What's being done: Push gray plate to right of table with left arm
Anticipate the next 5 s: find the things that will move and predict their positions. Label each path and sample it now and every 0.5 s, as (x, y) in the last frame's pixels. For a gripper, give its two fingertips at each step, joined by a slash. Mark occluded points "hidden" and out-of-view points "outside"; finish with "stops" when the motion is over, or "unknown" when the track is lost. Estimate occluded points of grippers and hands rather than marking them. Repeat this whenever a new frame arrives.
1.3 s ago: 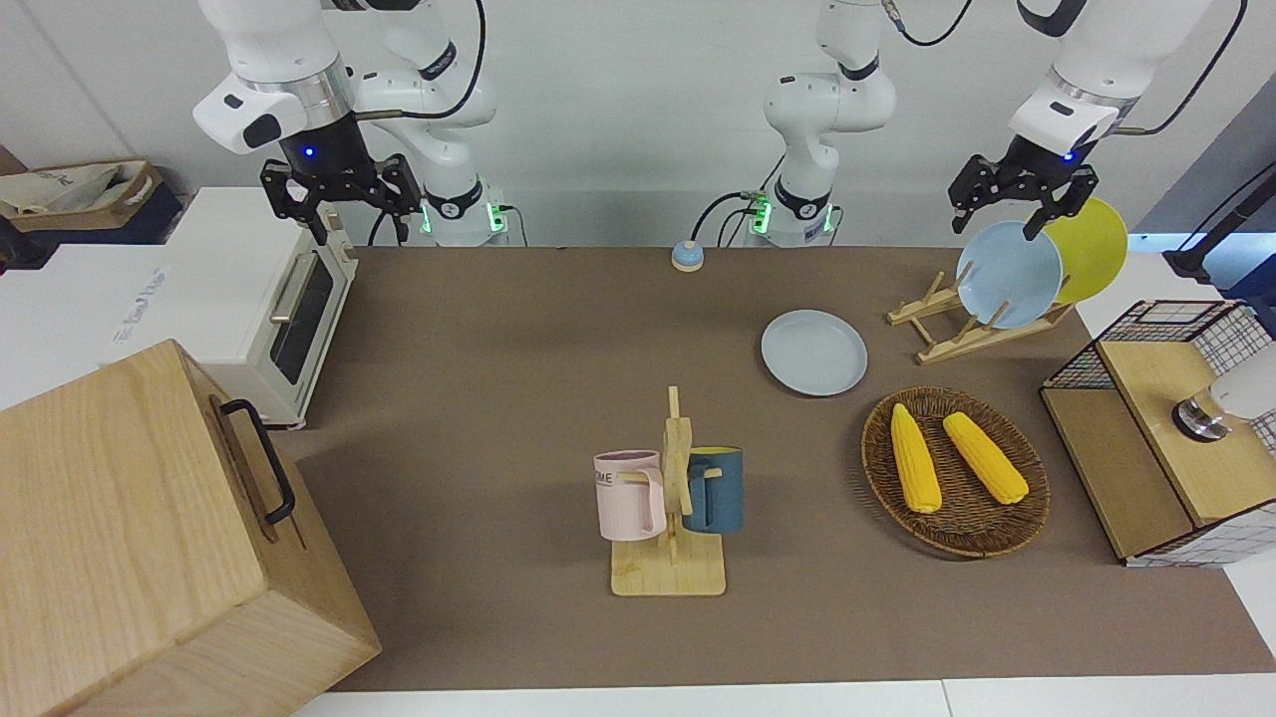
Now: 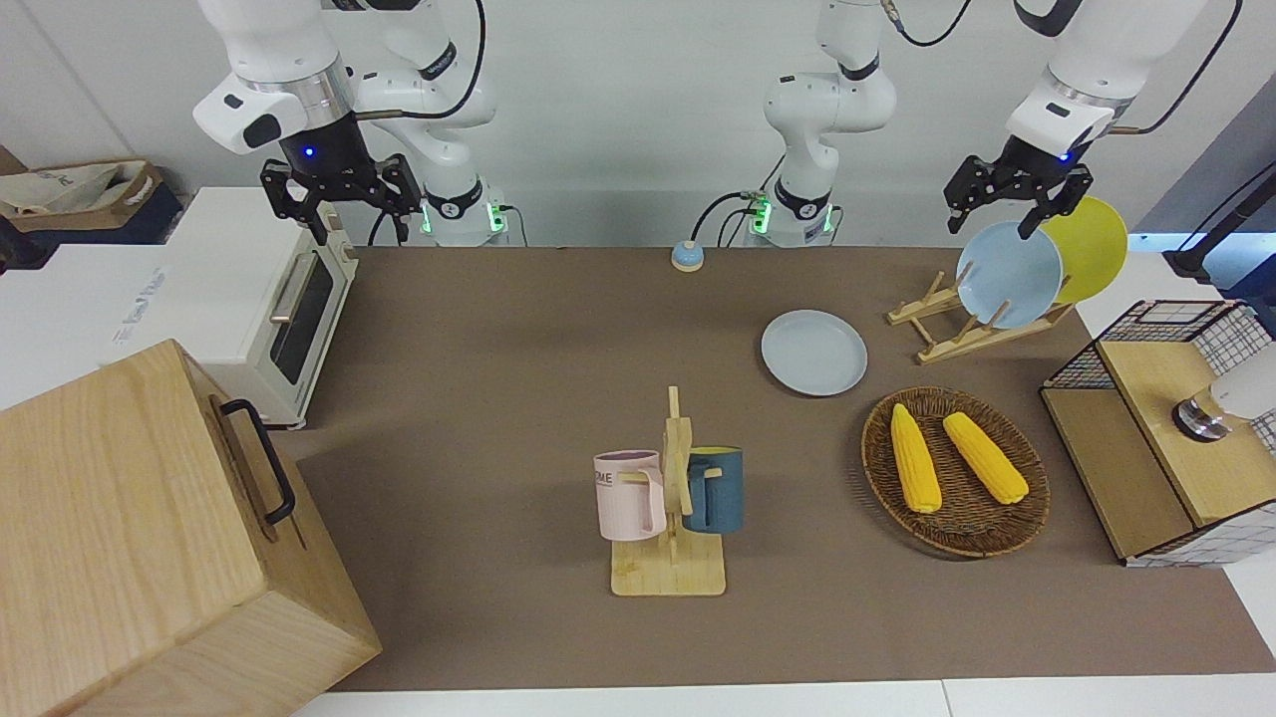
gray plate: (813, 353) (813, 353) (813, 353) (813, 353) (813, 353) (813, 353) (812, 349) (810, 344) (797, 343) (776, 341) (720, 336)
robot's left gripper: (947, 230)/(1011, 235) (927, 236)/(989, 241) (887, 267)/(944, 272) (858, 304)/(909, 308) (838, 321)/(885, 324) (833, 330)/(877, 333) (841, 341)/(864, 342) (850, 342)/(855, 342) (846, 342)/(849, 342) (800, 340)/(802, 340) (756, 332)/(758, 332)

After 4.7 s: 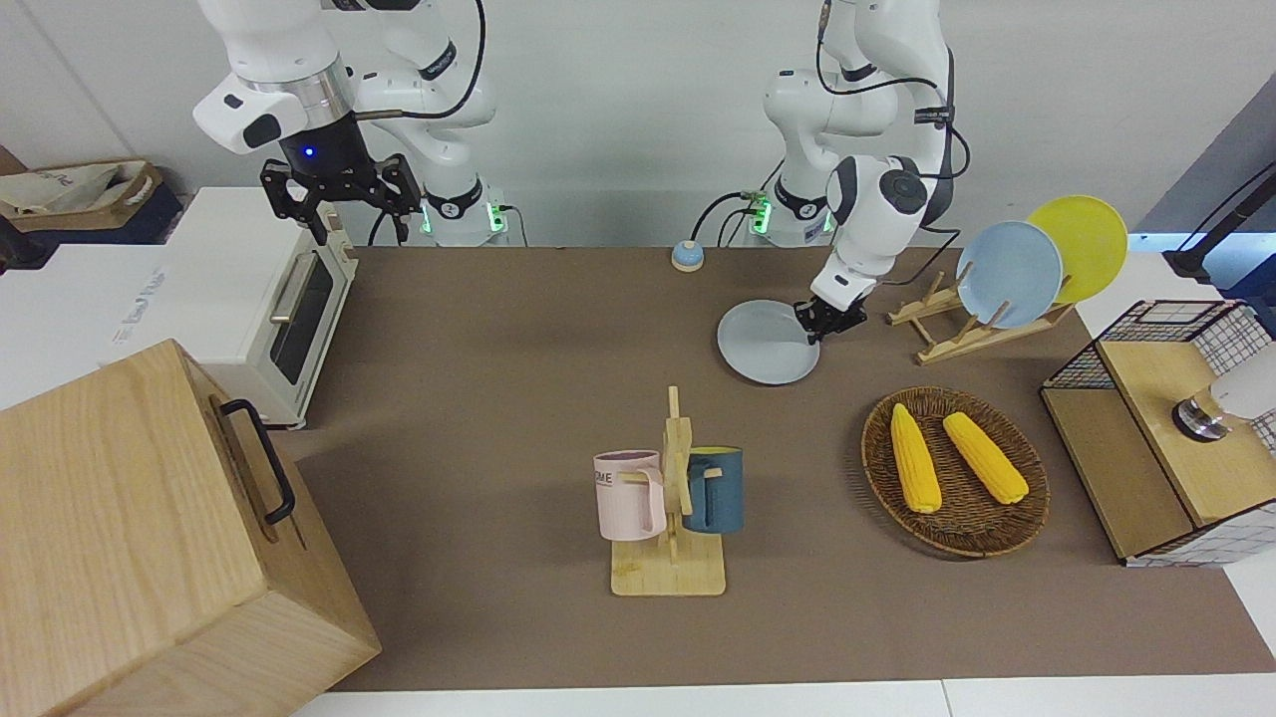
gray plate: (770, 341) (696, 335) (640, 337) (615, 340) (590, 344) (575, 346) stops
robot's left gripper: (788, 338)/(790, 338) (738, 330)/(740, 330) (683, 330)/(685, 330) (650, 331)/(652, 331) (629, 335)/(631, 335) (618, 336)/(620, 336) (606, 334)/(618, 333) (596, 330)/(640, 326) (624, 318)/(671, 313) (696, 296)/(746, 291) (801, 276)/(856, 275)

